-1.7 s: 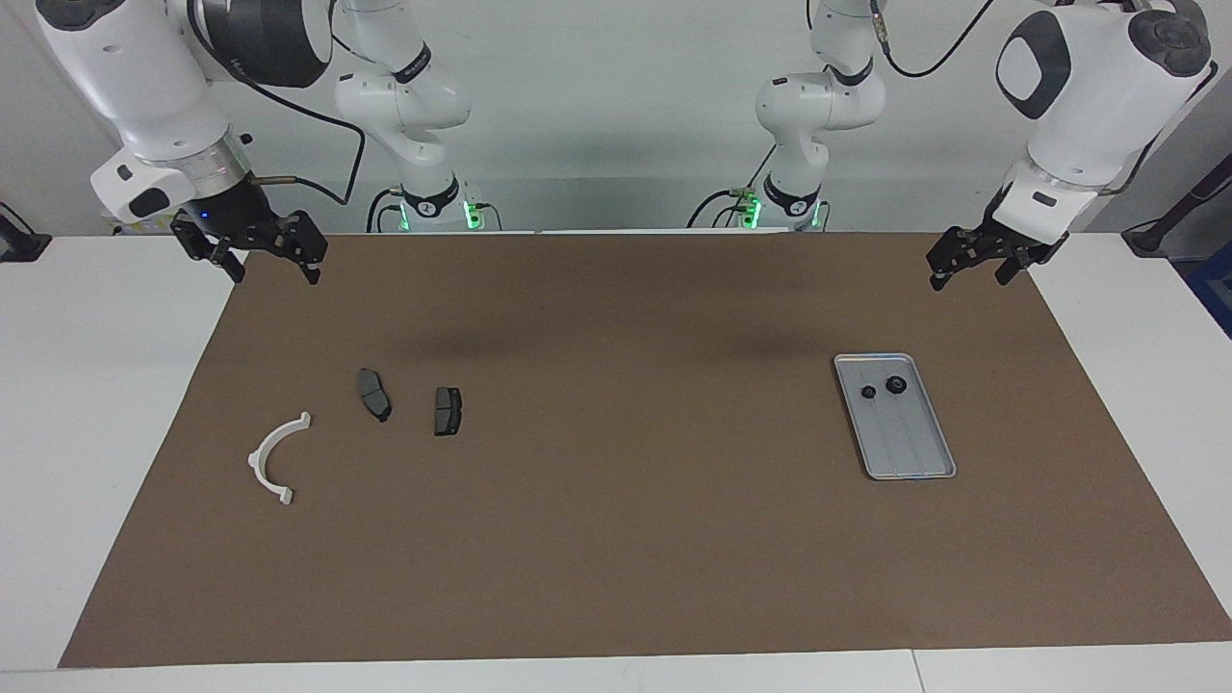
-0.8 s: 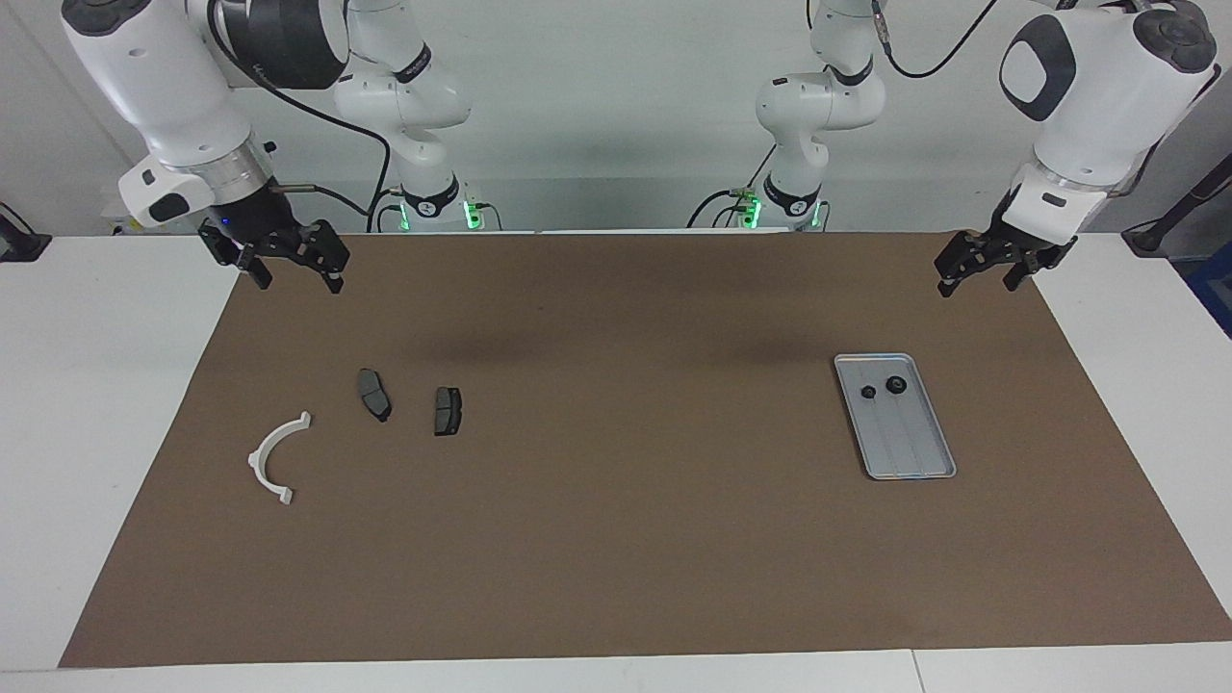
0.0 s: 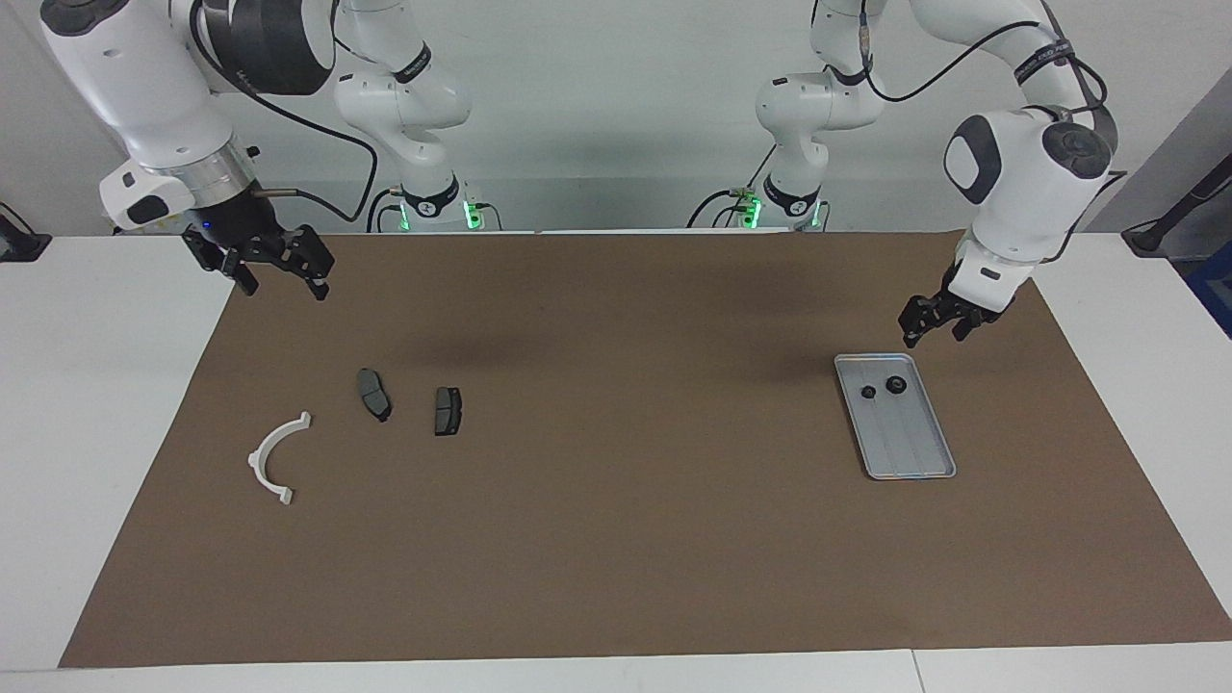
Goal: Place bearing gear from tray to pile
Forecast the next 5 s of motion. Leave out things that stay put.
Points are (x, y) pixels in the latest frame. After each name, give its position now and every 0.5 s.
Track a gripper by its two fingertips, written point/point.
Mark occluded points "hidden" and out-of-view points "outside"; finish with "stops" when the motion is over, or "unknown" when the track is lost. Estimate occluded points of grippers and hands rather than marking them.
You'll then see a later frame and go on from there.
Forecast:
small black bearing gear: (868, 391) (868, 391) (868, 391) (868, 391) (868, 391) (868, 391) (868, 391) (862, 394) (848, 396) (716, 385) (632, 396)
robot's left gripper: (911, 344)/(956, 337) (891, 373)/(921, 366) (868, 393)/(892, 386) (865, 392)/(888, 385) (862, 396)/(885, 389) (856, 398)/(879, 391) (854, 396)/(876, 390) (859, 396)/(870, 393) (843, 400)/(855, 396) (713, 387)/(724, 382) (619, 402)/(630, 397)
robot's right gripper: (255, 290)/(320, 295) (251, 291)/(317, 295) (256, 298)/(321, 302) (256, 299)/(322, 303) (258, 304)/(323, 308) (259, 306)/(324, 309) (259, 314)/(324, 318) (262, 321)/(328, 324) (259, 320)/(324, 324) (250, 322)/(316, 323) (249, 337)/(315, 338)

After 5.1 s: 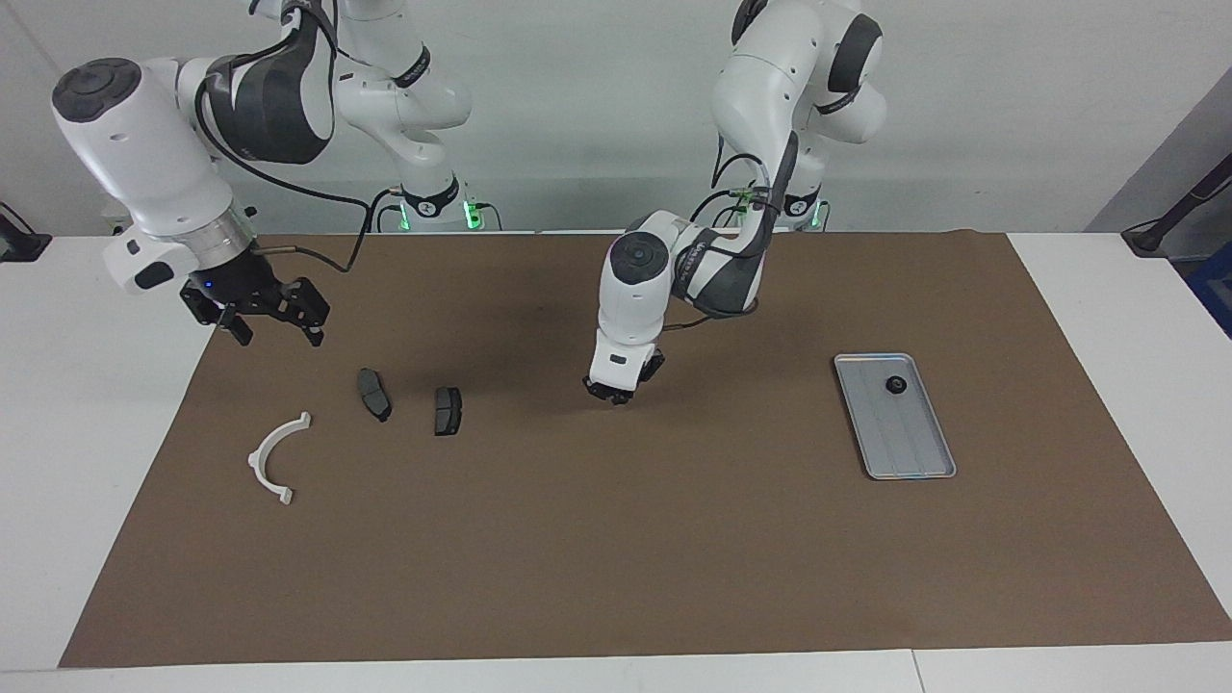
robot's left gripper: (613, 402)/(625, 397) (613, 407)/(624, 401) (614, 409)/(625, 403) (612, 412)/(626, 405) (618, 426)/(661, 401) (706, 414)/(751, 389) (803, 401)/(852, 387) (860, 390)/(910, 385) (873, 386)/(921, 382) (873, 384)/(920, 380) (874, 387)/(911, 383)
robot's right gripper: (250, 340)/(316, 341) (278, 346)/(344, 348) (273, 346)/(338, 348) (260, 349)/(326, 351) (265, 351)/(331, 353) (360, 358)/(424, 363) (516, 397)/(575, 407) (581, 395)/(637, 404) (599, 388)/(653, 393) (583, 398)/(635, 403) (598, 397)/(650, 399)

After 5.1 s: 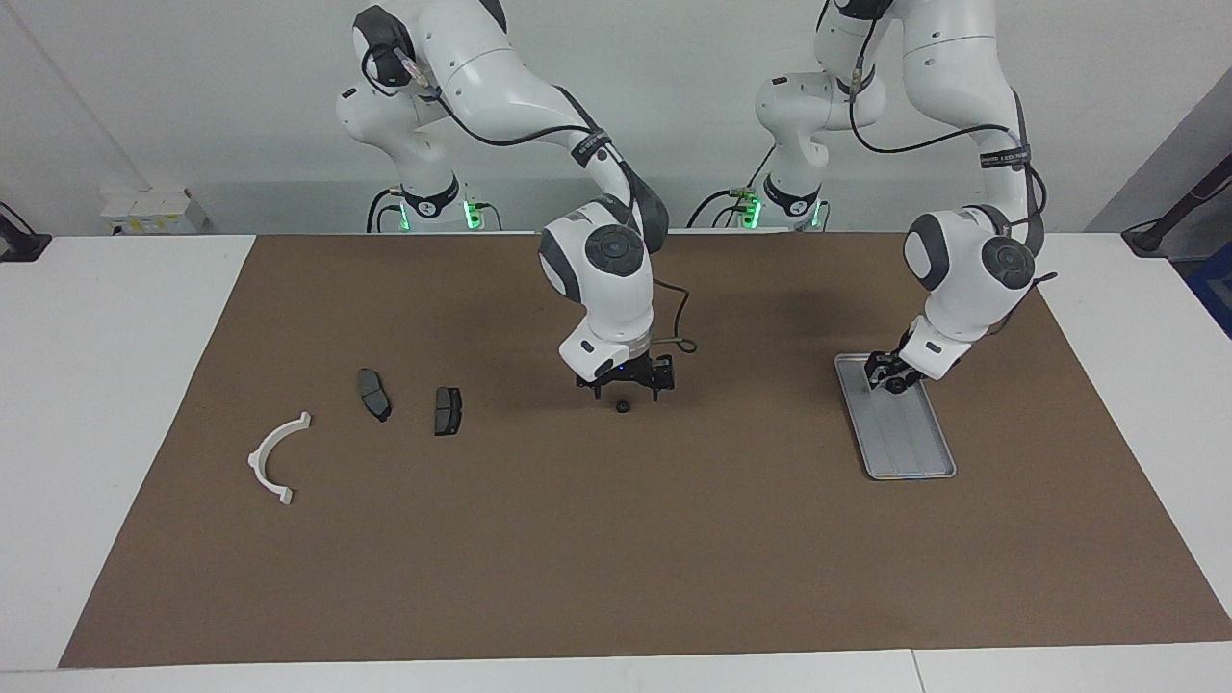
small black bearing gear: (622, 406) (622, 406) (622, 406) (622, 406) (622, 406) (622, 406) (620, 408) (540, 449) (347, 468) (324, 452) (326, 451)
large black bearing gear: (895, 385) (895, 385) (895, 385) (895, 385) (895, 385) (895, 385) (884, 390) (800, 389) (654, 380) (615, 403) (620, 405)
robot's left gripper: (875, 387)/(909, 384) (879, 387)/(913, 384) (881, 390)/(915, 387) (879, 390)/(913, 386) (880, 390)/(909, 387) (885, 390)/(903, 389) (881, 396)/(898, 393) (801, 396)/(817, 389) (654, 383)/(670, 373) (615, 412)/(630, 402) (619, 415)/(634, 405)
robot's right gripper: (601, 396)/(653, 397) (599, 396)/(650, 397) (595, 398)/(645, 399) (594, 400)/(644, 402) (596, 404)/(643, 406) (605, 408)/(633, 409) (613, 408)/(627, 409) (542, 448)/(558, 448) (334, 473)/(351, 471) (322, 451)/(338, 448) (322, 448)/(337, 446)

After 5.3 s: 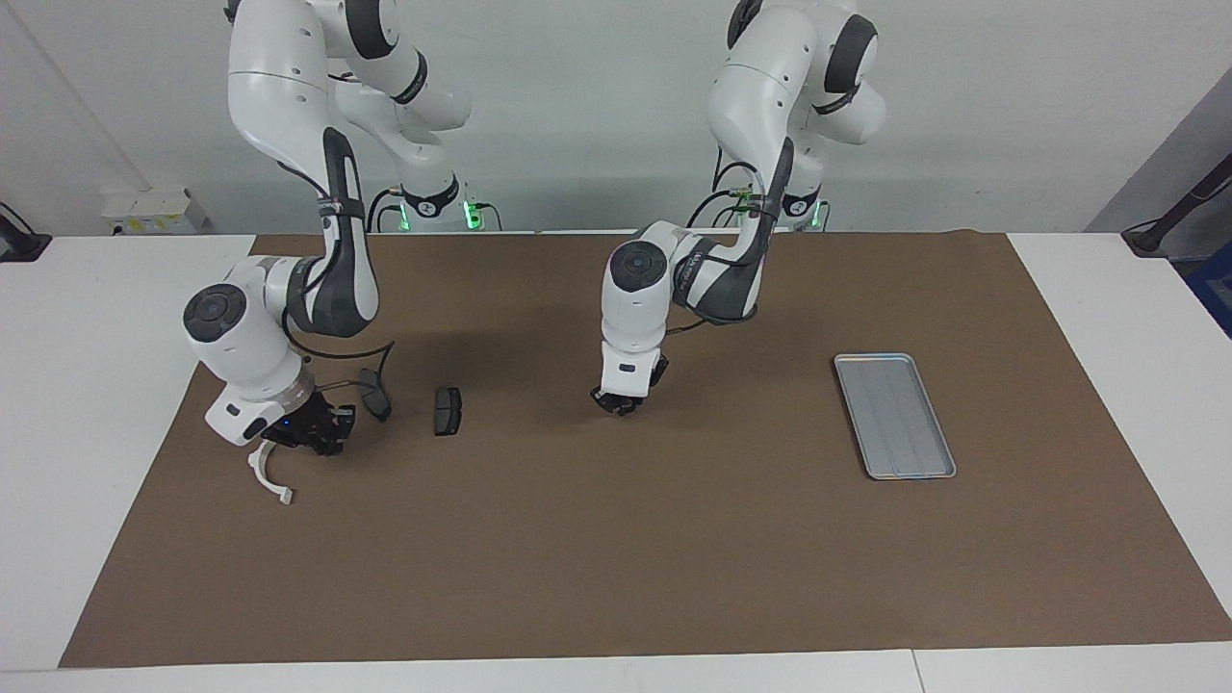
robot's left gripper: (619, 414)/(634, 404) (620, 415)/(635, 405) (617, 417)/(638, 403) (637, 422)/(677, 394) (769, 380)/(816, 352) (867, 324)/(917, 301) (927, 264)/(980, 246) (923, 283)/(975, 267) stops
robot's right gripper: (323, 450)/(338, 448) (315, 452)/(339, 449) (298, 451)/(352, 443) (317, 425)/(378, 418) (399, 407)/(462, 403) (481, 389)/(542, 389) (561, 388)/(618, 393) (599, 409)/(654, 415) (604, 421)/(658, 427) (603, 414)/(655, 419) (614, 405)/(661, 408)

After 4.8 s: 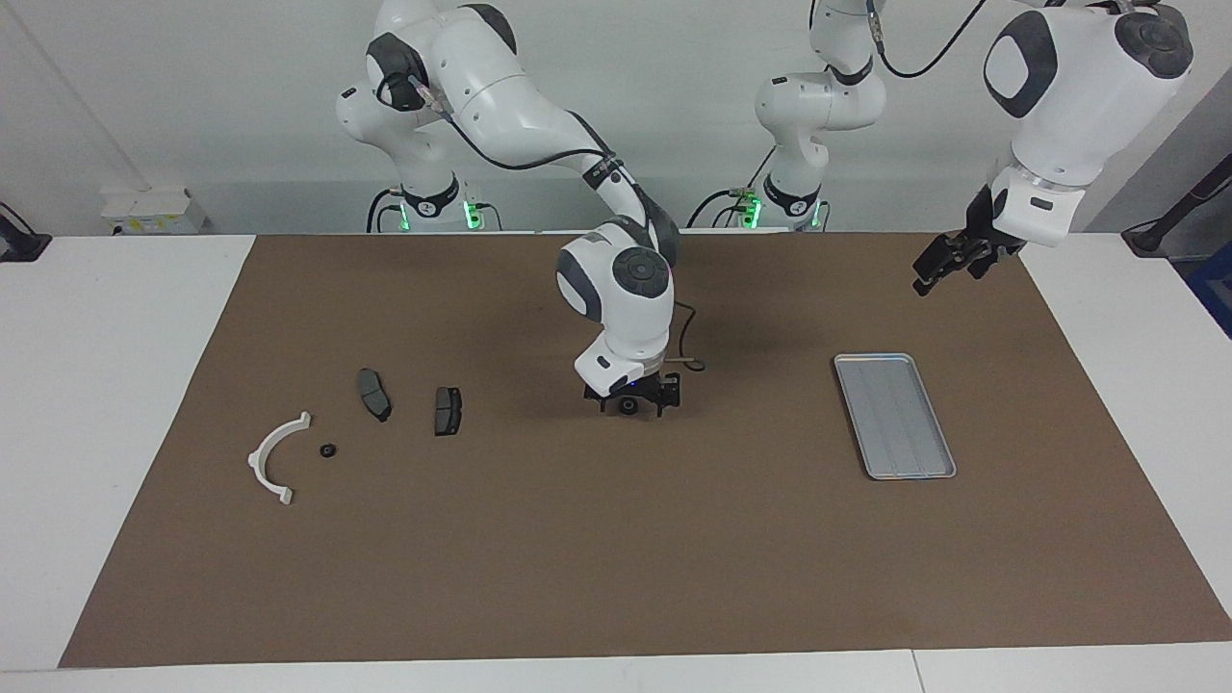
large black bearing gear: (628, 404) (628, 404) (628, 404) (628, 404) (628, 404) (611, 414) (533, 434) (404, 449) (376, 449) stops
robot's right gripper: (606, 409)/(657, 413) (615, 405)/(659, 408) (608, 413)/(650, 415) (610, 410)/(651, 412) (616, 411)/(644, 412) (614, 417)/(633, 417) (516, 447)/(538, 447) (374, 463)/(396, 460) (364, 457)/(386, 453) (373, 452)/(393, 449) (358, 452)/(394, 446)

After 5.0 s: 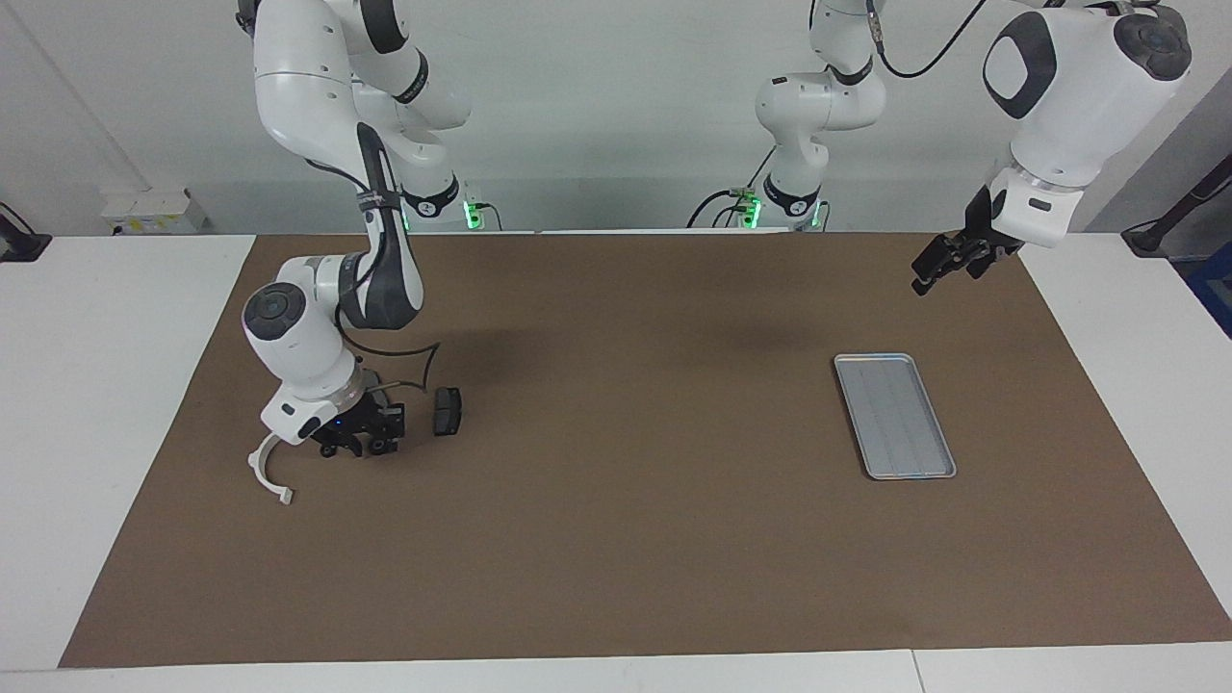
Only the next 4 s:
robot's right gripper: (361, 452)/(393, 447) (316, 428)/(379, 418) (266, 354)/(337, 345) (242, 287)/(319, 279) (253, 281)/(324, 276) stops

